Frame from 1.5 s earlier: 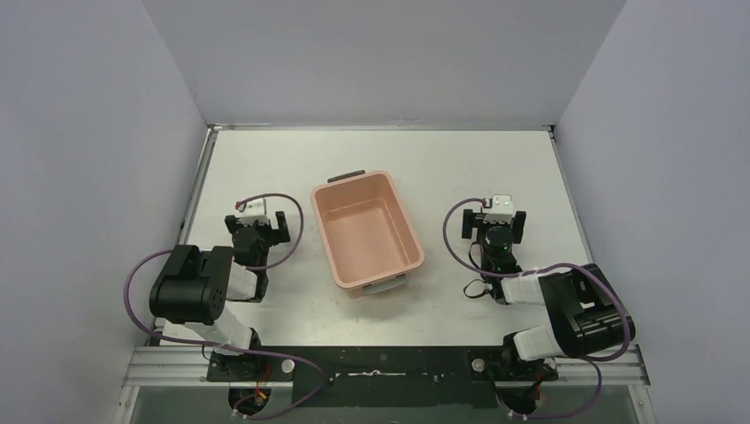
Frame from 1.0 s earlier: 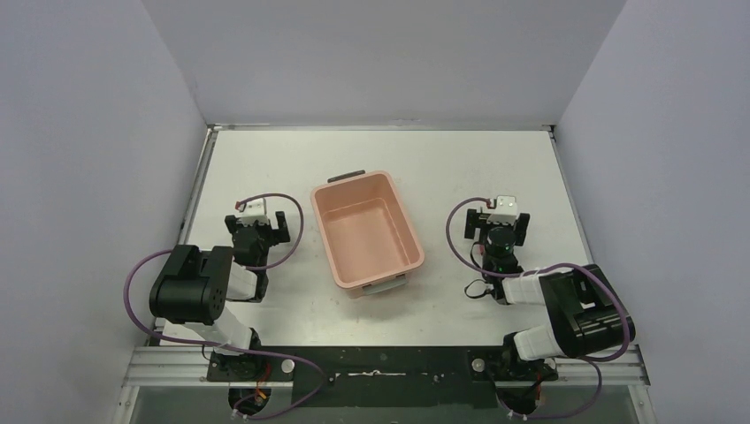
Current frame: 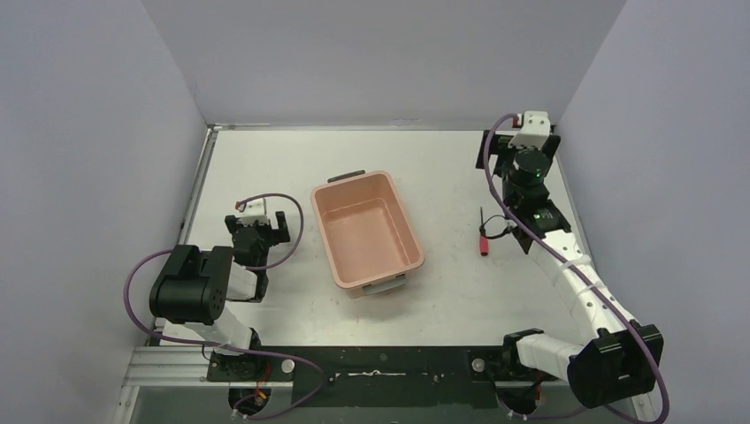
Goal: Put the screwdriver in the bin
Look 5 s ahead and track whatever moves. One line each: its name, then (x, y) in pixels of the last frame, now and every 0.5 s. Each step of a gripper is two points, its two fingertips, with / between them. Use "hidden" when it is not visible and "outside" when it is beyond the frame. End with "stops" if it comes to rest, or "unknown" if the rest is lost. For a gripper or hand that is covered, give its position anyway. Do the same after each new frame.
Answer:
red-handled screwdriver: (483, 232) (483, 232) (483, 232) (483, 232) (483, 232) (483, 232) (483, 232) (483, 227) (489, 200) (500, 154) (471, 149)
right gripper: (486, 132)/(555, 137) (492, 115)/(563, 120) (497, 99)/(570, 102) (490, 130)/(553, 134) (479, 185)/(528, 188) (470, 231)/(505, 234) (474, 236)/(496, 239) (478, 233)/(490, 234) (485, 207)/(497, 208) (495, 159)/(508, 160) (466, 156)/(479, 157)

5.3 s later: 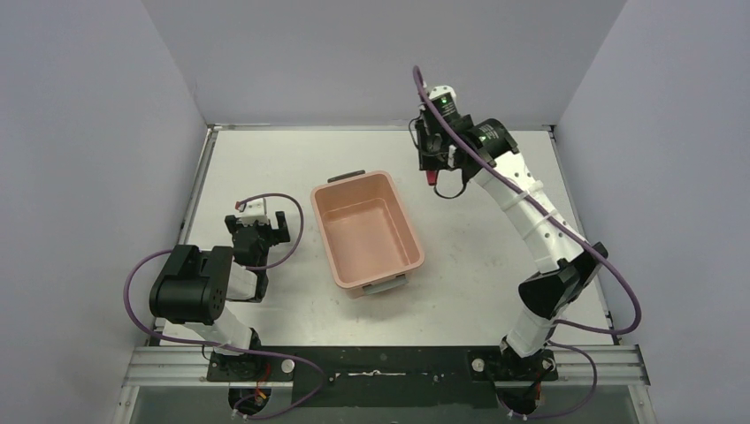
red-handled screwdriver: (430, 160) (384, 187) (371, 220) (376, 247) (364, 253) stops
right gripper: (424, 169)/(438, 169) (379, 197)/(393, 196) (367, 230)/(380, 228) (371, 257)/(384, 255) (357, 267)/(376, 262) (350, 261)/(382, 254) (343, 252)/(386, 242) (334, 211)/(387, 200) (381, 170)/(438, 163) (459, 141)/(513, 141) (500, 135)/(550, 137)

